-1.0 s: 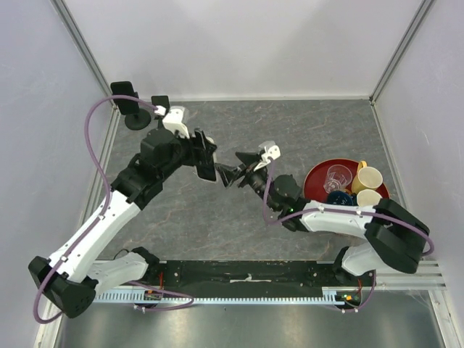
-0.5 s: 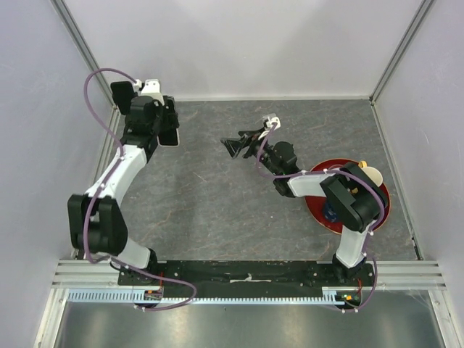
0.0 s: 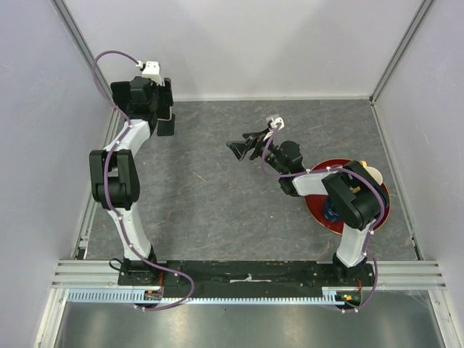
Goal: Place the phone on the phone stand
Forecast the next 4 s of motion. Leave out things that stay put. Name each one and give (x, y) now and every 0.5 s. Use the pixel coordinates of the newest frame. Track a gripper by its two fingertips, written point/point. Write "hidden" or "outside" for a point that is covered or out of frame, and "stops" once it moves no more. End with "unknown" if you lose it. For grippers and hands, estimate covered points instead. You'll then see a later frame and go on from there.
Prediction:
robot's left gripper: (152, 90)/(170, 91) (148, 85)/(165, 85) (151, 88)/(168, 88) (151, 89)/(168, 89) (150, 90)/(167, 89) (150, 91)/(167, 89) (151, 90)/(167, 88) (150, 92)/(170, 90) (153, 103)/(172, 97)

